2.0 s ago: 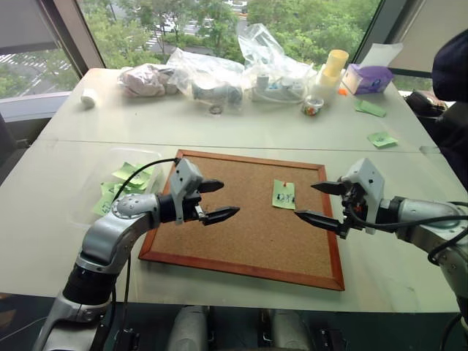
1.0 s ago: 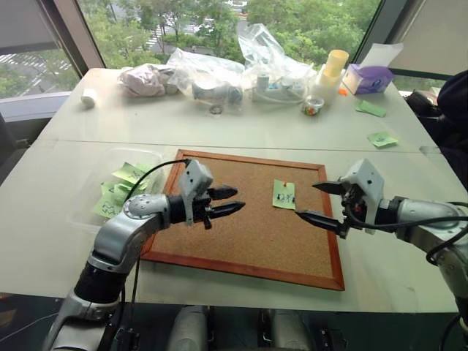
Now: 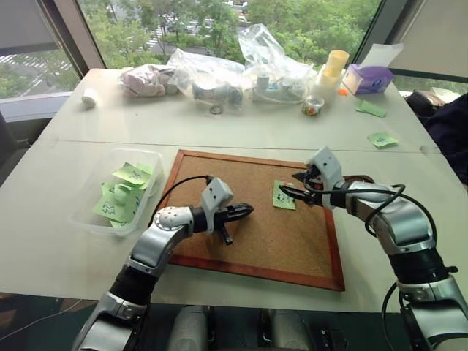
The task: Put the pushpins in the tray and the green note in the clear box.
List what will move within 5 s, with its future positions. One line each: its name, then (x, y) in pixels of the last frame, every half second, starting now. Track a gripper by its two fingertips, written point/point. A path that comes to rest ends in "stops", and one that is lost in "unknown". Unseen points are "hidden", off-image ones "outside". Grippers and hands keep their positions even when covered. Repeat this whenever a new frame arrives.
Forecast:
red pushpin: (284, 184) (284, 184) (294, 181) (335, 170) (353, 185) hidden hidden (352, 186) (352, 186) (352, 186) hidden
blue pushpin: (293, 200) (293, 200) (293, 200) (293, 200) (293, 200) (293, 200) (293, 200) (293, 200) (293, 200) (291, 200) (299, 175)
right gripper: (279, 186)/(291, 175) (279, 187)/(286, 182) (292, 179)/(293, 178) (333, 169)/(335, 168) (351, 184)/(354, 183) (330, 190)/(338, 185) (306, 196)/(314, 190) (287, 202)/(294, 195) (287, 204)/(292, 198) (289, 200)/(290, 198) (297, 175)/(299, 173)

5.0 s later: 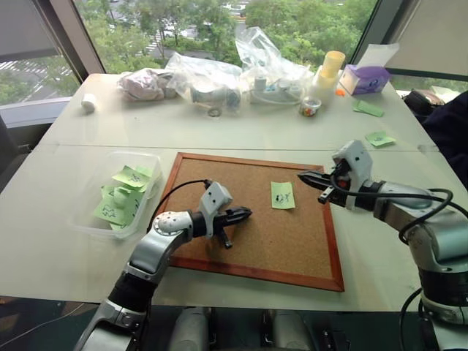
green paper note: (282, 195) (282, 195) (282, 195) (282, 195) (282, 195) (282, 195) (282, 192) (282, 185) (279, 179) (273, 178) (270, 175)
blue pushpin: (299, 175) (323, 182) (348, 188) (359, 190) hidden (359, 189) (359, 189) (359, 189) hidden hidden hidden
green pushpin: (278, 198) (278, 198) (278, 198) (278, 198) (278, 198) (278, 198) (277, 195) (276, 187) (272, 182) (267, 181) (273, 173)
left gripper: (252, 213)/(251, 211) (252, 213)/(250, 211) (251, 214)/(250, 212) (251, 214)/(250, 212) (253, 214)/(252, 212) (253, 214)/(252, 211) (252, 214)/(251, 212) (250, 214)/(249, 212) (240, 207)/(238, 204) (258, 135)/(256, 134) (262, 147)/(260, 145)
right gripper: (297, 175)/(299, 173) (321, 181)/(324, 180) (346, 188)/(348, 187) (349, 189)/(362, 184) (305, 185)/(318, 173) (274, 199)/(285, 186) (270, 200)/(278, 190) (274, 187)/(276, 186) (271, 182)/(272, 180) (265, 181)/(267, 179) (271, 173)/(273, 171)

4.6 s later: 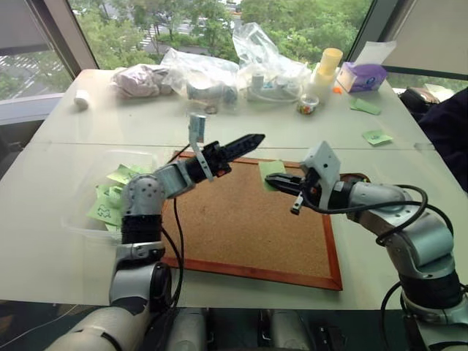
green paper note: (273, 175) (269, 175) (265, 175) (261, 178) (259, 182) (257, 181) (256, 180) (253, 175) (202, 146) (147, 164) (124, 200)
green pushpin: (266, 179) (274, 171) (283, 163) (340, 155) (381, 184) (371, 190) (365, 190) hidden hidden hidden hidden
left gripper: (265, 136)/(263, 135) (262, 150)/(259, 148) (259, 163)/(256, 161) (256, 172)/(254, 170) (257, 175)/(254, 173) (254, 175)/(252, 173) (253, 174)/(250, 172) (250, 169)/(247, 167) (198, 140)/(196, 137) (140, 152)/(127, 147) (116, 182)/(92, 174)
right gripper: (265, 179)/(266, 177) (273, 171)/(274, 169) (281, 163)/(283, 161) (338, 155)/(340, 153) (379, 184)/(381, 182) (369, 190)/(372, 189) (360, 192)/(368, 190) (344, 181)/(364, 174) (297, 181)/(317, 164) (273, 188)/(288, 167) (273, 191)/(288, 169)

